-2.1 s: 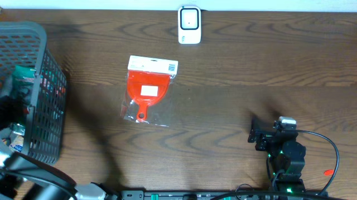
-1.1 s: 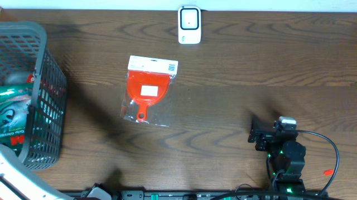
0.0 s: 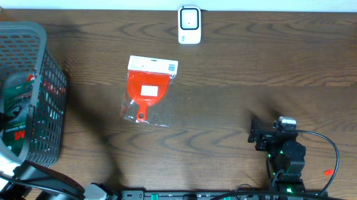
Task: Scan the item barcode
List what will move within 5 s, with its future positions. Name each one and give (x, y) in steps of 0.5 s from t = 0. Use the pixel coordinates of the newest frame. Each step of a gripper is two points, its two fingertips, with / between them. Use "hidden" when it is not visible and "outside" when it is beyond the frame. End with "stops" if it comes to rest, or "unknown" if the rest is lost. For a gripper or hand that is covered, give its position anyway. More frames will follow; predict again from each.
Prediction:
green 3M gloves packet: (18, 118) (18, 118) (20, 117) (21, 116) (22, 113) (22, 113) (23, 111) (24, 109) stops
robot's left gripper: outside outside outside/(17, 139) (10, 147)/(26, 128) (19, 136)/(35, 117) (27, 124)/(42, 107) (31, 121)/(50, 105) (26, 120)/(50, 104) (19, 106)/(45, 90) (29, 107)/(53, 94) (20, 113)/(47, 101)

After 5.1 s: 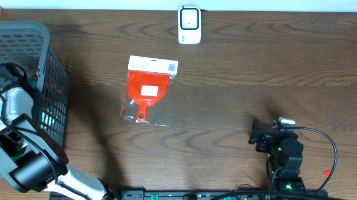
robot's left gripper: (16, 116)/(44, 104) (9, 120)/(36, 108) outside/(27, 102) outside/(20, 107) outside/(17, 113) outside/(27, 120) (10, 126)/(21, 122) (27, 107)/(29, 106) (12, 96)/(15, 95) outside outside

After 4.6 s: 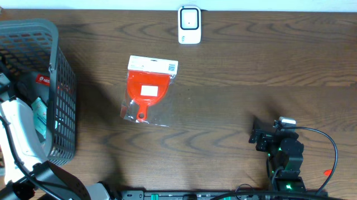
green 3M gloves packet: hidden hidden (11, 72) (28, 58) (44, 44) (65, 44) (86, 47) (131, 51) (153, 74) (154, 81) (154, 83)
robot's left gripper: outside outside outside (15, 38)/(17, 38) (45, 37)/(46, 37) (66, 43)/(67, 44) (87, 40)/(87, 41) (133, 37)/(134, 37) (149, 72)/(150, 72) (134, 76)/(150, 73) (120, 61)/(142, 58)

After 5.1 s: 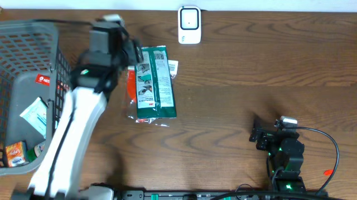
robot's left gripper: (112, 45)/(136, 42) outside/(12, 20) outside/(10, 73) (18, 109)/(38, 89) (27, 117)/(44, 98) (32, 121)/(49, 103) (31, 127)/(48, 108) (18, 147)/(34, 128) (24, 144)/(33, 133) (29, 141)/(32, 138) (29, 140)/(31, 138)

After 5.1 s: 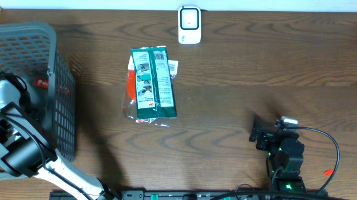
small mint wipes pack: hidden (35, 118) (31, 89) (4, 43) (27, 8) hidden (146, 18) (156, 43) (158, 56) (159, 67) (158, 70)
robot's left gripper: (28, 139)/(31, 136) (26, 117)/(28, 115) (17, 84)/(19, 81) outside outside outside (146, 6)/(149, 6) (161, 40)/(164, 41) (163, 49)/(164, 49) (158, 61)/(159, 61) (158, 66)/(159, 66)

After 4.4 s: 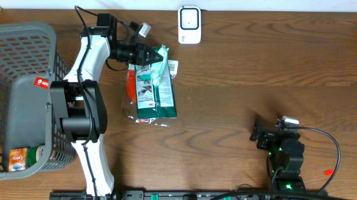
small mint wipes pack: (159, 66) (158, 70) (157, 73) (157, 77) (156, 74) stops
robot's left gripper: (160, 59)/(161, 59) (158, 65)/(159, 65) (157, 72)/(163, 72) (151, 67)/(162, 68) (141, 61)/(155, 61) (132, 27)/(150, 28) outside outside (11, 96)/(28, 74) (23, 95)/(37, 72) (34, 96)/(47, 74)

